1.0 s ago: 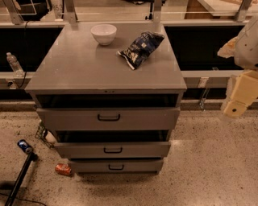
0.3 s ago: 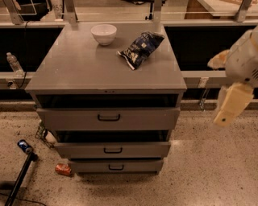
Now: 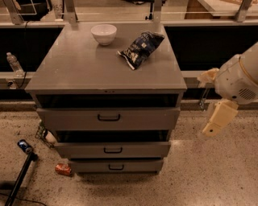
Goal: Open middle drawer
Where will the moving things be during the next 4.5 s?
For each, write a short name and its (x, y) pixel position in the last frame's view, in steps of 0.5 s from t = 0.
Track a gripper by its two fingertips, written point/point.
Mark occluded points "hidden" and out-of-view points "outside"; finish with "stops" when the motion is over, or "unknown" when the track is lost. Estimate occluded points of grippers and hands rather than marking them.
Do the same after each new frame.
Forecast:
robot gripper: (198, 78)/(204, 136) (186, 94)/(192, 148) (183, 99)/(186, 152) (170, 113)/(168, 164) (163, 121)/(159, 170) (160, 126)/(156, 173) (157, 131)/(154, 176) (154, 136)/(152, 178) (152, 138)/(151, 179) (150, 141)/(148, 183)

